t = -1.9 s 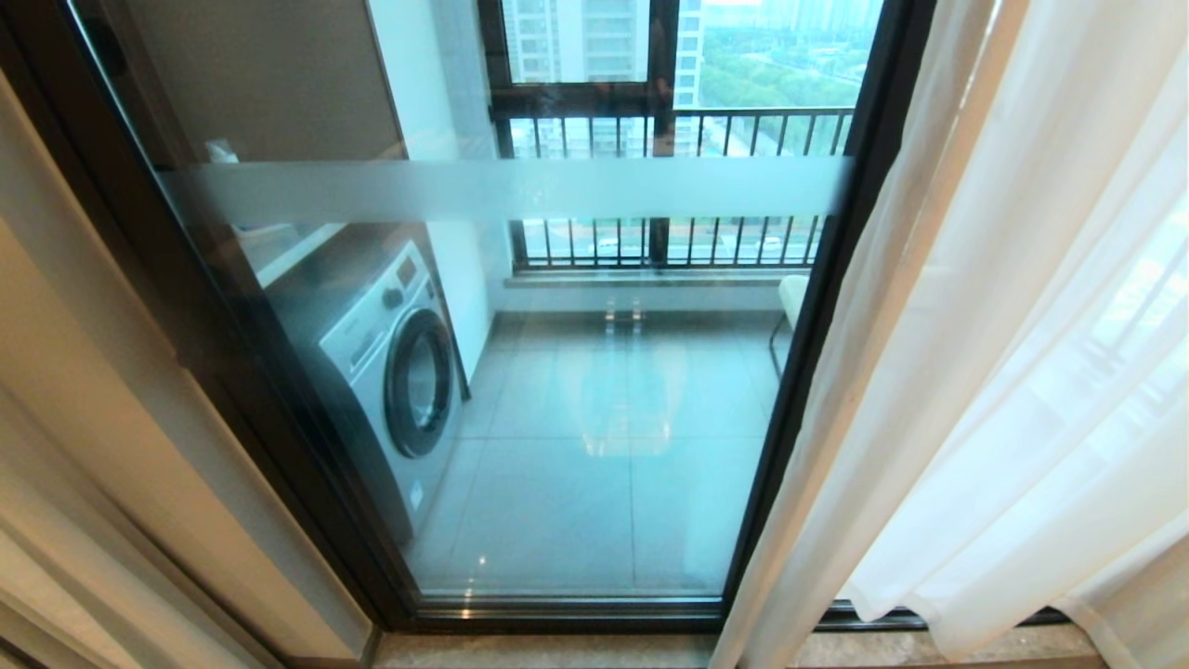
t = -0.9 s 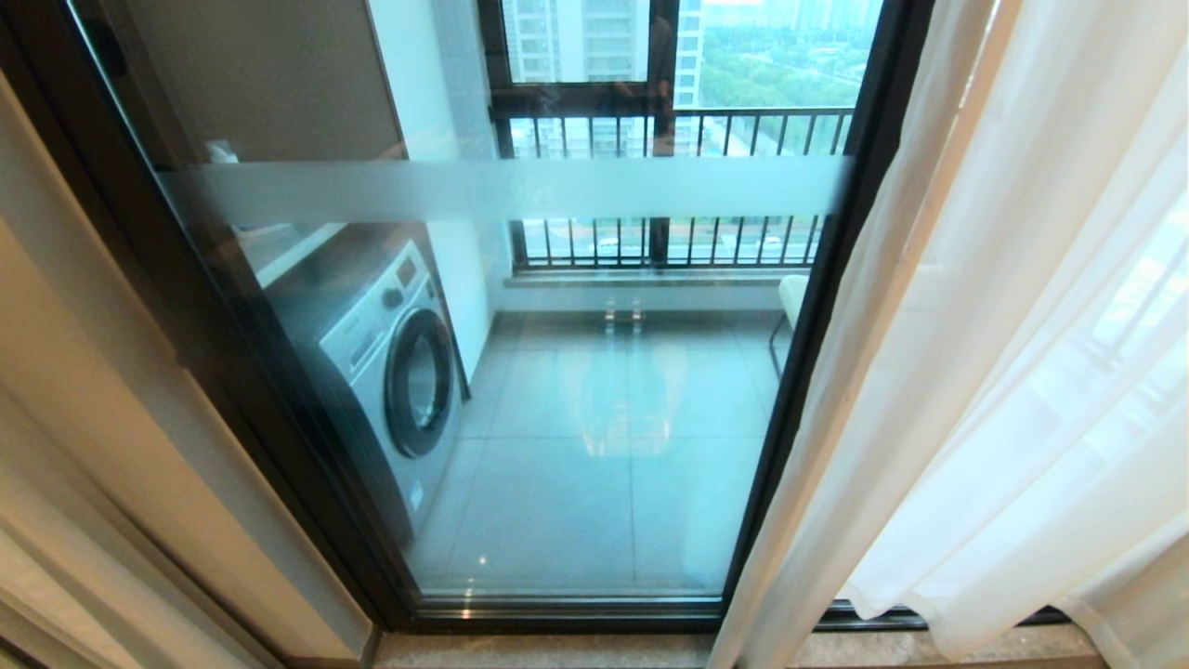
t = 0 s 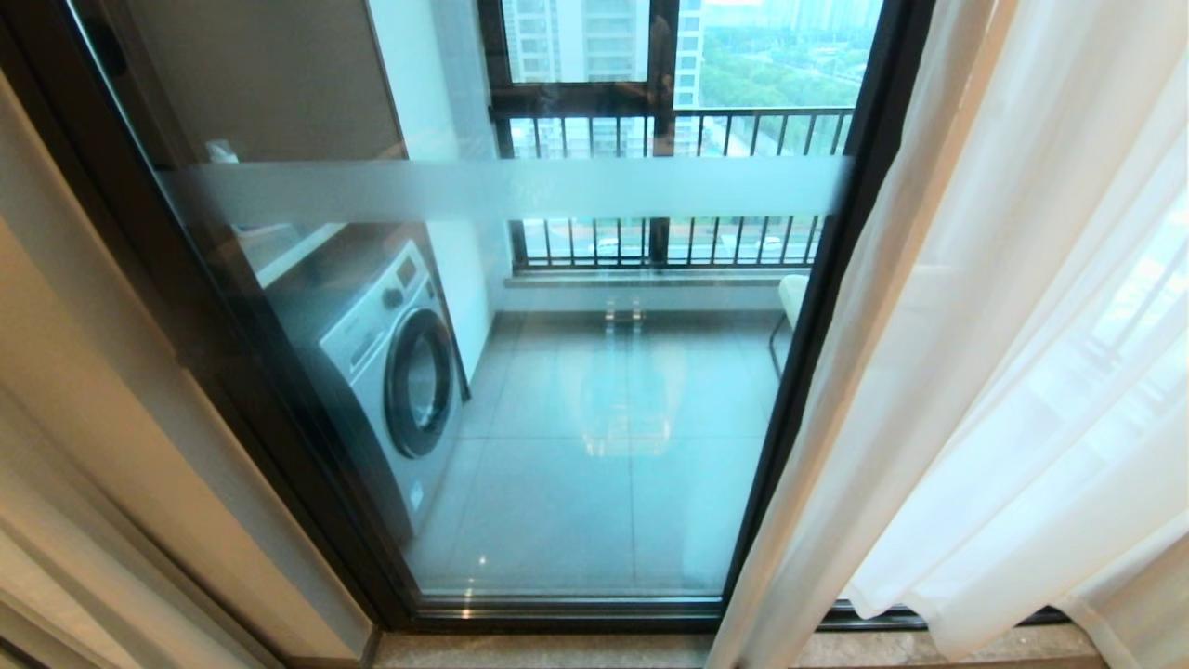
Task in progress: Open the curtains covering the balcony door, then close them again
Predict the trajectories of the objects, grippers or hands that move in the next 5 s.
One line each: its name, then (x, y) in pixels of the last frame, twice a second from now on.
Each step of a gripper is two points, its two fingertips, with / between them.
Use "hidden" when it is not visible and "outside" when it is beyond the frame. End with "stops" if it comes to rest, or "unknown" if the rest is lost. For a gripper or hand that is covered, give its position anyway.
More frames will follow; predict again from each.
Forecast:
robot's right gripper: outside (1173, 473)/outside (1050, 393)/(1117, 342) (973, 296)/(1062, 253) (933, 257)/(1022, 226) (908, 222)/(997, 195) (885, 205)/(984, 165) (931, 188)/(1054, 151) (945, 182)/(1073, 147) (930, 153)/(1056, 120) (914, 147)/(1038, 115)

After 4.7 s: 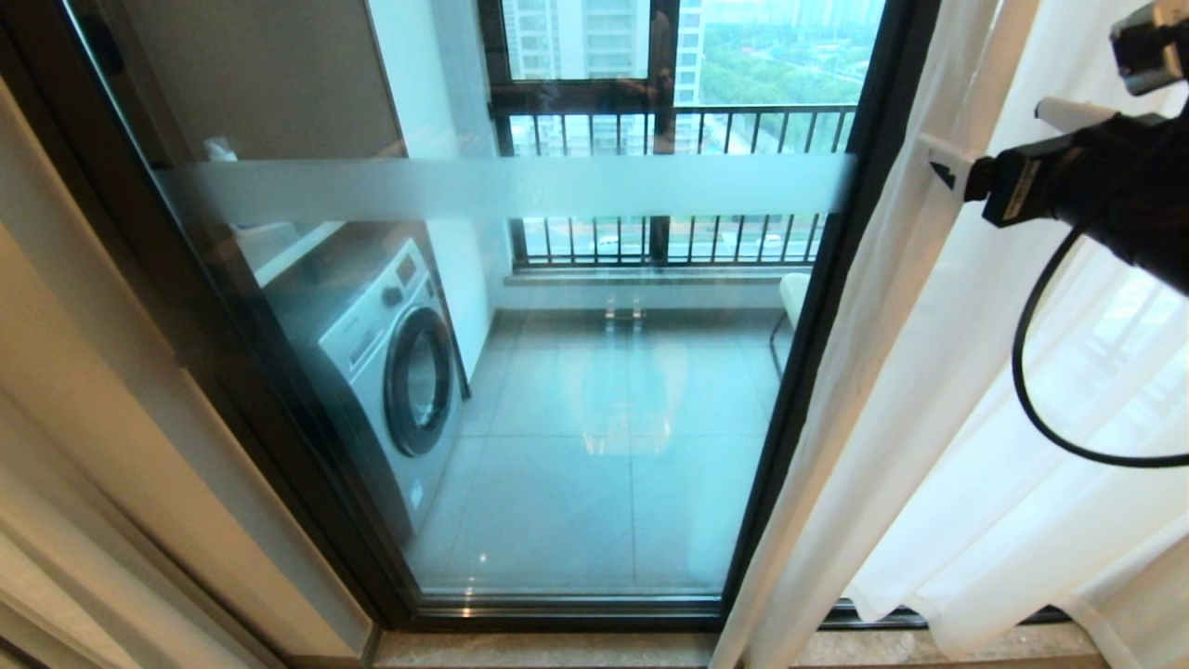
white sheer curtain: (1001, 338) (1002, 338) (1003, 338) (1006, 339) (1011, 341) (1018, 347) (1024, 352) (1037, 359) stops
robot's right gripper: (921, 143)/(1046, 112) (923, 144)/(1028, 117) (979, 117)/(983, 116) (981, 101)/(985, 101) (1023, 59)/(1027, 58) (1059, 38)/(1063, 37) (1096, 45)/(1101, 44) (1136, 74)/(1140, 74) (1187, 92)/outside outside outside

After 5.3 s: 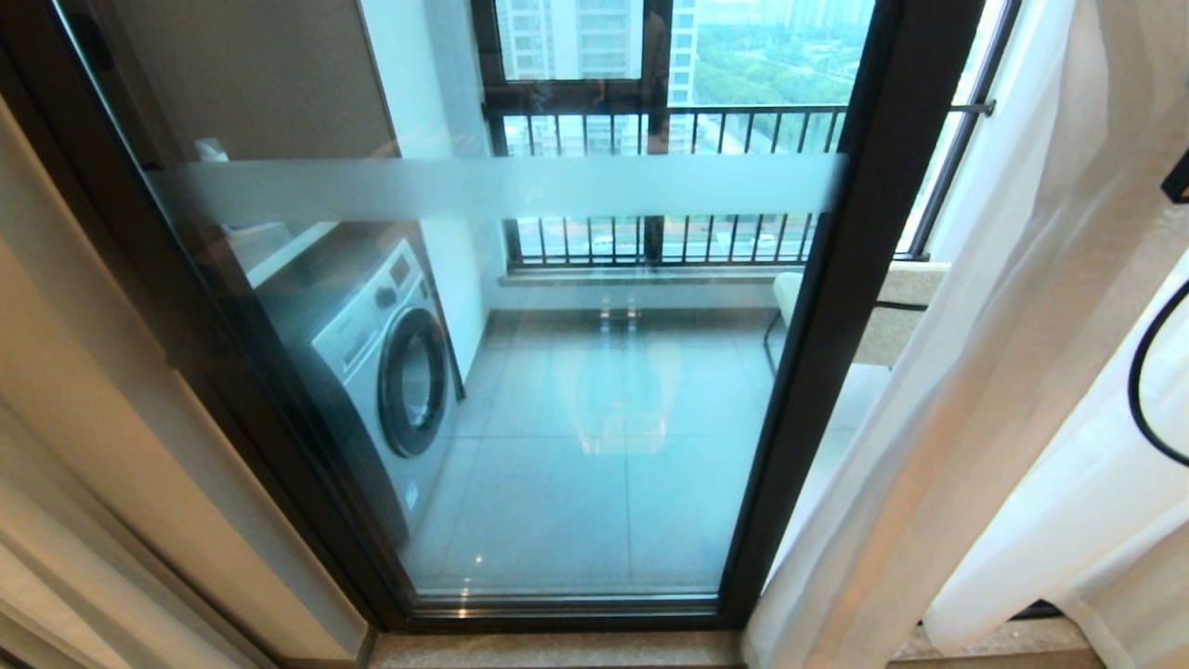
white sheer curtain: (1033, 357) (996, 338) (959, 327) (923, 318) (896, 316) (872, 315) (853, 315) (835, 316) (814, 316) (793, 312) (778, 307)

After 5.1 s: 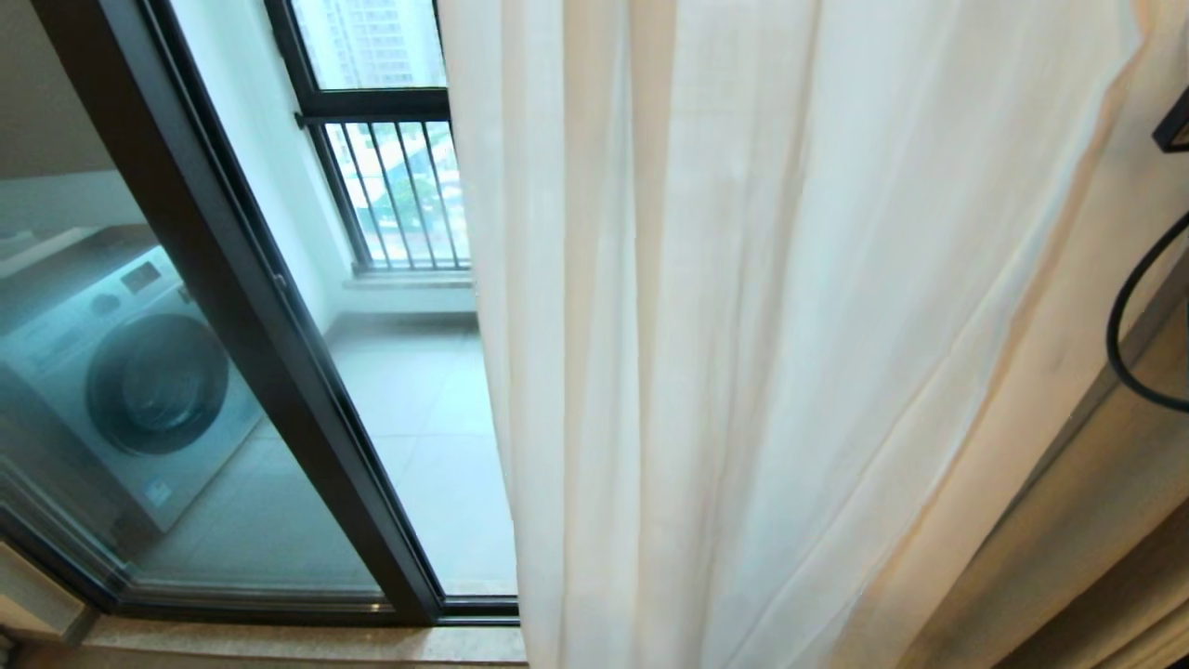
white sheer curtain: (777, 307) (784, 307) (791, 308) (789, 308) (793, 311) (810, 319) (838, 324) (881, 332) (927, 342) (948, 346) (970, 349)
robot's right gripper: outside outside (1182, 40)/(1186, 40) outside outside stops

